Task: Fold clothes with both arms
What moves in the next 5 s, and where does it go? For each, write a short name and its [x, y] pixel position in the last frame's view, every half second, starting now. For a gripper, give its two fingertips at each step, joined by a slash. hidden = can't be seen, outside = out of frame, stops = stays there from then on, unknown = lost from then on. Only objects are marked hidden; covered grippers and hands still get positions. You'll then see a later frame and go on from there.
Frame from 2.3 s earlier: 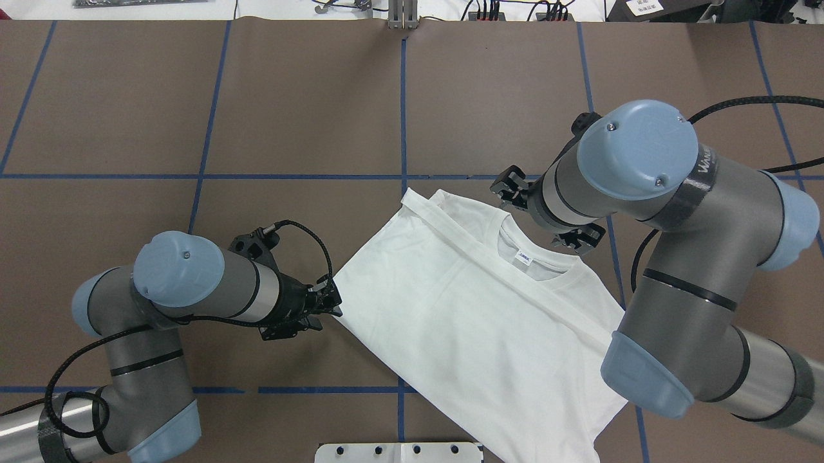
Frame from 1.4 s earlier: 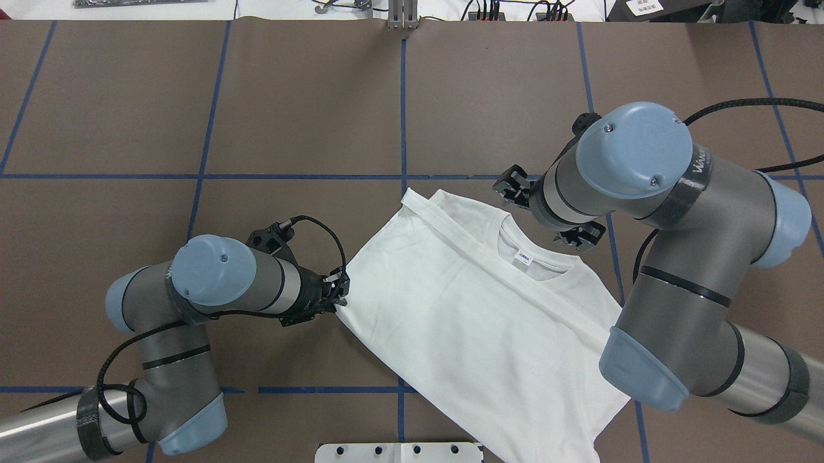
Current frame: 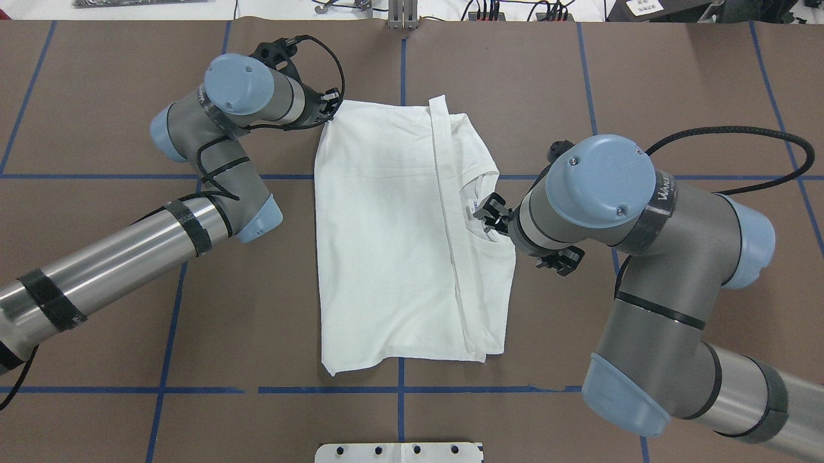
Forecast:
robot's left gripper: [328, 118]/[329, 117] [329, 118]/[346, 110] [314, 134]/[331, 126] [312, 135]/[329, 126] [309, 136]/[326, 128] [307, 137]/[325, 129] [303, 140]/[321, 131] stops
robot's right gripper: [490, 229]/[538, 261] [473, 259]/[521, 286] [449, 316]/[501, 325] [459, 348]/[509, 337] [454, 356]/[502, 343] [467, 349]/[515, 334] [511, 343]/[559, 325] [500, 335]/[551, 326] [455, 314]/[501, 337] [466, 311]/[504, 343] [471, 316]/[505, 345]

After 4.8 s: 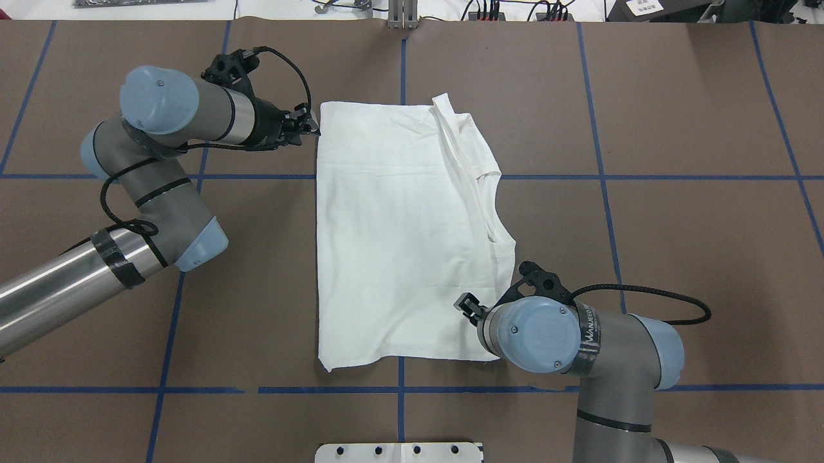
white T-shirt: [407, 234] [407, 234] [407, 234] [407, 235] [407, 236] [407, 237] [407, 237] [407, 237] [407, 238] [404, 257] [398, 285]
robot's left gripper: [301, 141]/[318, 132] [301, 141]/[318, 133] [302, 140]/[319, 132] [302, 162]/[319, 152] [303, 245]/[320, 233] [309, 333]/[328, 318] [320, 362]/[339, 347] [317, 371]/[340, 354] [325, 368]/[337, 359] [326, 385]/[328, 383] [330, 424]/[332, 422]
robot's right gripper: [470, 314]/[506, 345] [478, 323]/[501, 342] [485, 336]/[487, 338] [481, 335]/[484, 337] [480, 334]/[483, 336] [481, 334]/[483, 337] [481, 335]/[483, 337] [479, 335]/[481, 337] [479, 335]/[481, 337] [476, 344]/[478, 346] [489, 375]/[491, 378]

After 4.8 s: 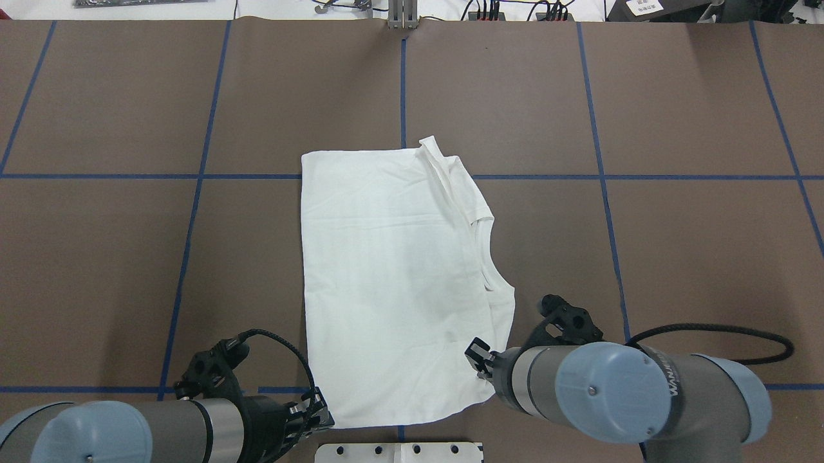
white T-shirt: [399, 288] [397, 281] [399, 258] [400, 236] [400, 233] stops
robot's left gripper: [329, 418]/[331, 416] [326, 385]/[328, 383] [326, 260]/[328, 259] [313, 208]/[315, 207] [271, 152]/[295, 142] [244, 141]/[282, 127] [180, 125]/[220, 125] [63, 109]/[104, 122] outside outside outside
robot's right gripper: [482, 371]/[485, 373] [494, 333]/[496, 336] [477, 225]/[479, 227] [453, 177]/[455, 179] [451, 121]/[468, 133] [494, 91]/[534, 113] [604, 91]/[648, 105] [741, 99]/[791, 98] outside outside outside

